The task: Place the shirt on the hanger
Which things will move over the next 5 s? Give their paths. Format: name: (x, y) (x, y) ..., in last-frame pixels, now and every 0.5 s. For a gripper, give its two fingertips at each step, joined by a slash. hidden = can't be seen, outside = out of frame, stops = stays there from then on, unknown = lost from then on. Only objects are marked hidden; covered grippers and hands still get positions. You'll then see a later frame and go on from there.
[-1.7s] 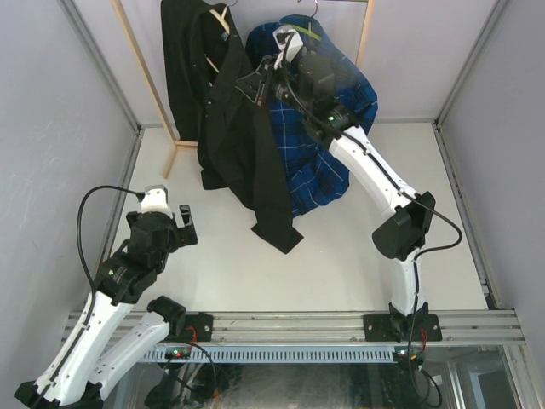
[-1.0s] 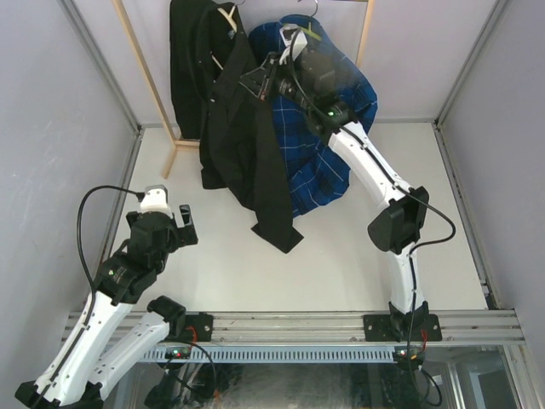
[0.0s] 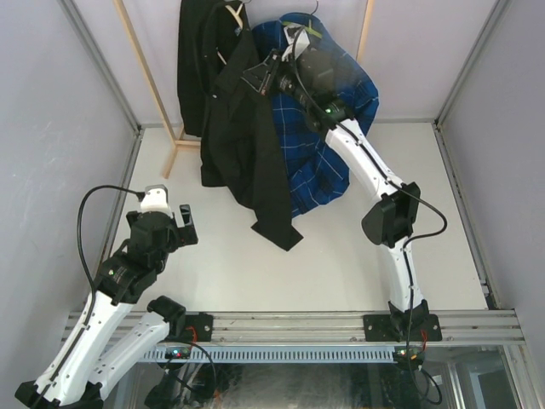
black shirt: (235, 114) (238, 119) (240, 122) (240, 122) (239, 122) (238, 120) (236, 119) (231, 118) (226, 118) (220, 117) (225, 114)
wooden hanger: (231, 32) (231, 37) (232, 41) (232, 41) (232, 41) (231, 41) (231, 41) (228, 41) (223, 41) stops
robot's left gripper: (158, 227)/(191, 223) (158, 227)/(191, 223) (154, 227)/(188, 222) (159, 217)/(191, 210) (249, 206)/(279, 209) (273, 173)/(302, 172) (250, 202)/(275, 202) (232, 228)/(247, 227) (200, 214)/(200, 214) (165, 159)/(165, 159) (183, 157)/(206, 145)
robot's right gripper: (246, 72)/(248, 72) (247, 78)/(259, 78) (248, 91)/(274, 82) (301, 147)/(330, 138) (340, 201)/(369, 203) (357, 216)/(384, 222) (350, 218)/(376, 225) (347, 219)/(373, 225) (345, 220)/(370, 226) (341, 221)/(366, 226) (337, 226)/(362, 230)

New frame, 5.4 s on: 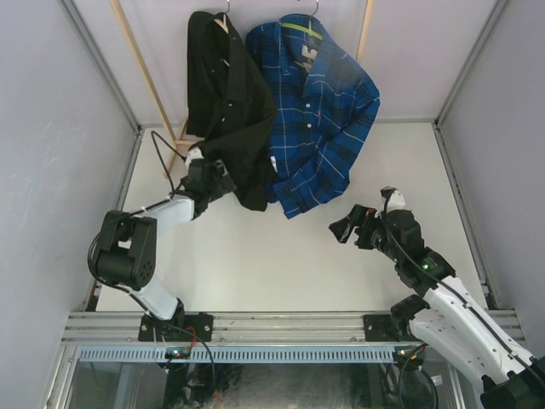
robot's left gripper: (209, 194)/(231, 183) (230, 224)/(253, 214) (244, 201)/(268, 194) (240, 201)/(254, 198) (219, 207)/(219, 207) (188, 207)/(197, 201) (218, 227)/(241, 221) (221, 232)/(249, 227) (171, 210)/(203, 201) (133, 221)/(168, 213) (121, 231)/(155, 219)
robot's right gripper: (332, 225)/(356, 229) (331, 226)/(355, 230) (333, 226)/(356, 229) (333, 226)/(357, 229) (333, 226)/(356, 230) (331, 227)/(354, 230) (329, 226)/(353, 229) (332, 218)/(357, 224) (344, 204)/(370, 207) (374, 201)/(401, 202) (371, 216)/(400, 215)

